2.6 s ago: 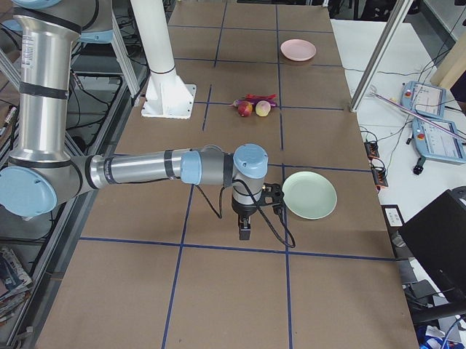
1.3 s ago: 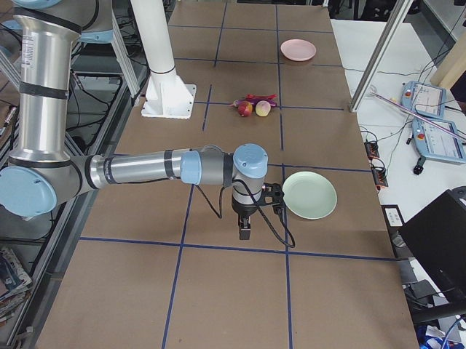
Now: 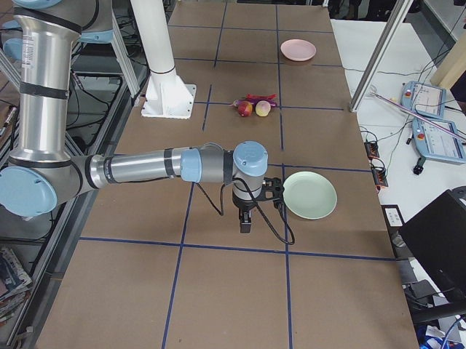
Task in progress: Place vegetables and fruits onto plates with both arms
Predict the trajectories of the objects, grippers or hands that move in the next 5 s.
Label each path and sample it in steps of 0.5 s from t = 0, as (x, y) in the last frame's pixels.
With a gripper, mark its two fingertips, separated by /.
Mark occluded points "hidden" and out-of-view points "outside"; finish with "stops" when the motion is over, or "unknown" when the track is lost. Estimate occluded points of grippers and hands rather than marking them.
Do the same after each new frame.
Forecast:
red-yellow pomegranate: (245, 108) hidden hidden hidden (245, 108) (245, 108) (248, 109) (258, 115) (268, 121) (284, 144) (304, 175)
robot's left gripper: outside outside outside outside outside outside outside outside (249, 4)/(248, 9) (250, 39)/(250, 45) (244, 75)/(244, 83)
robot's right gripper: (242, 204)/(244, 229) (252, 181)/(254, 203) (263, 139)/(265, 159) (254, 103)/(254, 117) (251, 93)/(246, 105) (250, 99)/(244, 111) (248, 103)/(243, 114) (250, 103)/(245, 113) (264, 108)/(259, 119) (296, 141)/(296, 152) (316, 180)/(319, 192)

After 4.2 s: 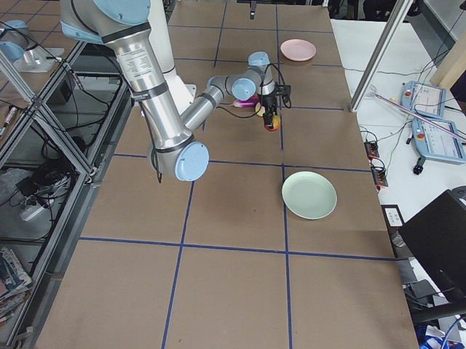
red-yellow pomegranate: (272, 123) (291, 154) (311, 186) (317, 198) (318, 201) (319, 204) (325, 204) stops
purple eggplant: (255, 103) (255, 103) (255, 103) (255, 103) (255, 103) (258, 99) (282, 68) (293, 59) (303, 51) (310, 47) (310, 47)
robot's left gripper: (251, 14)/(251, 19) (247, 54)/(248, 61) (242, 81)/(242, 90) (241, 92)/(242, 102) (240, 98)/(240, 106) (242, 99)/(242, 102) (264, 75)/(267, 77) (288, 48)/(290, 50) (298, 42)/(300, 45) (296, 38)/(304, 45) (297, 42)/(305, 49)
robot's right gripper: (274, 117)/(271, 128) (306, 156)/(308, 167) (317, 186)/(320, 198) (320, 181)/(325, 196) (312, 165)/(316, 182) (300, 142)/(300, 159) (282, 109)/(279, 125) (269, 95)/(264, 110) (263, 93)/(258, 105) (265, 101)/(260, 113) (264, 105)/(259, 115)

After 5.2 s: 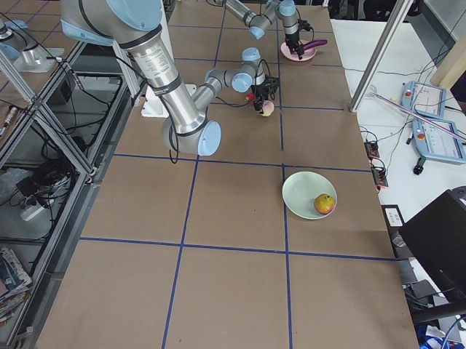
yellow-pink peach: (266, 108) (289, 119) (308, 143) (315, 165) (315, 183) (319, 186) (323, 188) stops
red chili pepper: (256, 92) (256, 92) hidden (257, 92) (270, 81) (283, 70) (296, 60) (305, 53) stops
robot's left gripper: (293, 52)/(300, 58) (268, 80)/(279, 85) (254, 87)/(265, 92) (256, 91)/(262, 93) (272, 79)/(275, 80) (291, 54)/(294, 55) (302, 41)/(304, 43) (303, 40)/(311, 45) (290, 35)/(297, 40) (268, 17)/(267, 24) (258, 2)/(254, 7)
robot's right gripper: (266, 104)/(262, 114) (288, 114)/(285, 124) (306, 139)/(306, 149) (313, 160)/(314, 170) (313, 176)/(314, 187) (302, 163)/(303, 178) (292, 149)/(292, 165) (284, 140)/(283, 157) (272, 128)/(268, 145) (258, 156)/(257, 178) (240, 187)/(241, 212)

